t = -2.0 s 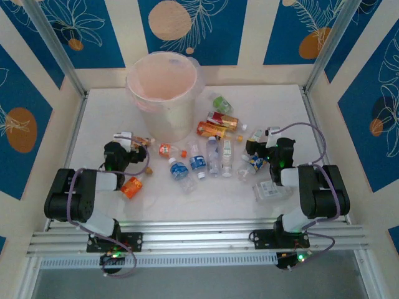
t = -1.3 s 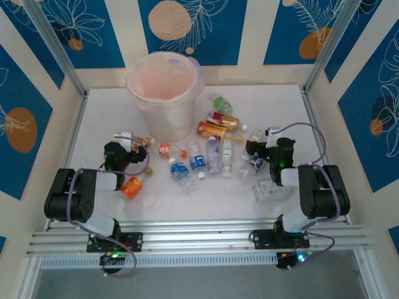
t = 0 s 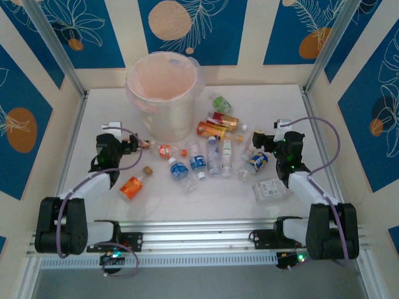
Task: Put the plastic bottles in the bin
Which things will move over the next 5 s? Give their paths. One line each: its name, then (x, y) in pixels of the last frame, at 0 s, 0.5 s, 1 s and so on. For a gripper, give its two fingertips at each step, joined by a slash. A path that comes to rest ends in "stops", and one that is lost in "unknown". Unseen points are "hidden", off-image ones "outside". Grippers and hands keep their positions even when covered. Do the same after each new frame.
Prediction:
orange-label bottle with gold cap: (135, 184) (135, 184) (135, 184) (135, 184) (135, 184) (132, 186) (135, 153) (138, 110) (142, 68) (156, 65) (167, 74)
robot's left gripper: (109, 135)/(132, 134) (96, 137)/(119, 128) (115, 160)/(139, 156) (121, 179)/(145, 179) (121, 183)/(144, 184) (123, 187)/(140, 186) (125, 182)/(137, 180) (119, 138)/(133, 135) (132, 69)/(146, 67) (157, 53)/(169, 54) (163, 76)/(175, 77)
robot's right gripper: (258, 132)/(280, 132) (269, 128)/(291, 135) (267, 140)/(288, 149) (270, 138)/(293, 147) (274, 139)/(297, 148) (273, 138)/(297, 147) (272, 138)/(296, 147) (270, 138)/(293, 146) (267, 138)/(290, 145) (263, 140)/(287, 147) (261, 141)/(285, 148)

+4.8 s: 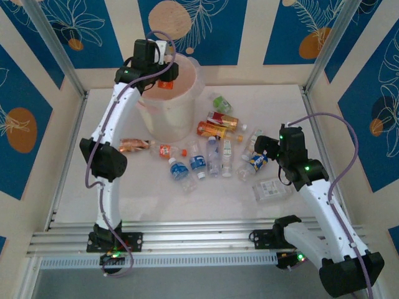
orange-label bottle with gold cap: (166, 69) (168, 82) (175, 89) (176, 91) stops
robot's left gripper: (163, 68)/(174, 69) (165, 84)/(176, 86) (166, 94)/(178, 96) (163, 95)/(180, 99) (156, 81)/(178, 85) (130, 67)/(156, 69) (95, 117)/(119, 105) (99, 142)/(117, 125) (114, 153)/(127, 135) (122, 156)/(133, 138) (125, 152)/(134, 136)

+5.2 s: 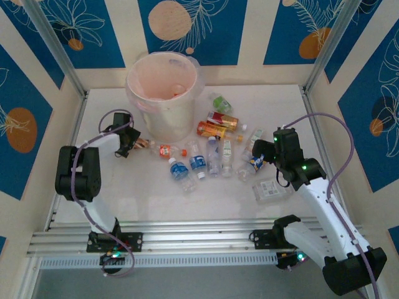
brown coffee bottle: (134, 144) (133, 141) (122, 126) (104, 104) (111, 68) (145, 54) (159, 72) (162, 82) hidden hidden hidden
robot's left gripper: (126, 150)/(134, 136) (126, 146)/(132, 135) (113, 130)/(120, 120) (90, 107)/(100, 96) (90, 66)/(104, 58) (139, 42)/(154, 43) (153, 65)/(166, 68) (155, 77)/(168, 81) (155, 86)/(170, 90) (154, 87)/(171, 92) (149, 66)/(171, 72)

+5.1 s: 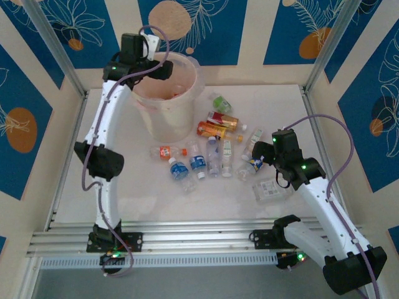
blue-label water bottle: (181, 175) (181, 175) (181, 175) (181, 175) (181, 175) (180, 175) (177, 176) (175, 176) (176, 174) (182, 155) (190, 115)
robot's left gripper: (146, 60)/(169, 67) (129, 54)/(155, 60) (125, 118)/(149, 114) (147, 165)/(170, 160) (163, 176)/(184, 172) (168, 176)/(189, 173) (168, 178)/(187, 176) (167, 177)/(186, 177) (169, 177)/(184, 179) (173, 162)/(188, 165) (183, 116)/(199, 122)

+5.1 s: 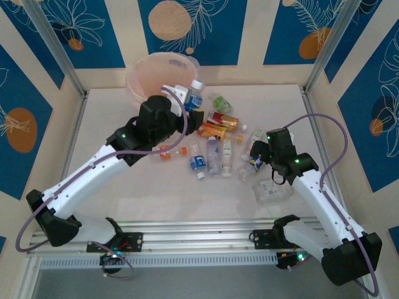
blue-label water bottle: (191, 107) (175, 77) (166, 65) (168, 78) (173, 87) hidden hidden hidden hidden hidden hidden
robot's left gripper: (183, 104)/(200, 110) (161, 57)/(179, 60) (160, 61)/(174, 63) (164, 79)/(177, 81) (168, 89)/(181, 91) (169, 98)/(181, 100) (166, 97)/(180, 102) (161, 82)/(179, 87) (142, 55)/(165, 60) (129, 95)/(153, 96) (134, 139)/(157, 137)
robot's right gripper: (258, 149)/(281, 157) (259, 150)/(282, 158) (259, 152)/(283, 160) (260, 154)/(283, 162) (259, 154)/(283, 163) (259, 154)/(283, 163) (259, 153)/(282, 162) (259, 153)/(282, 162) (260, 153)/(283, 162) (262, 154)/(285, 163) (270, 153)/(292, 165)

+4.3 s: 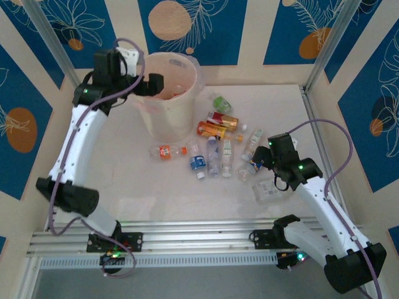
blue-label water bottle: (196, 159) (196, 159) (196, 159) (196, 159) (196, 160) (197, 159) (197, 156) (198, 153) (201, 140) (199, 96) (171, 62)
robot's left gripper: (138, 78)/(160, 80) (127, 121)/(151, 120) (148, 159)/(170, 156) (174, 164)/(192, 162) (184, 155)/(201, 152) (187, 157)/(203, 155) (188, 159)/(203, 158) (190, 158)/(203, 158) (197, 143)/(211, 146) (193, 85)/(209, 91) (162, 57)/(178, 59)
robot's right gripper: (261, 154)/(284, 163) (265, 153)/(288, 163) (275, 153)/(297, 167) (277, 154)/(299, 168) (275, 156)/(297, 170) (275, 157)/(297, 171) (275, 157)/(297, 171) (275, 157)/(297, 171) (274, 156)/(296, 169) stops

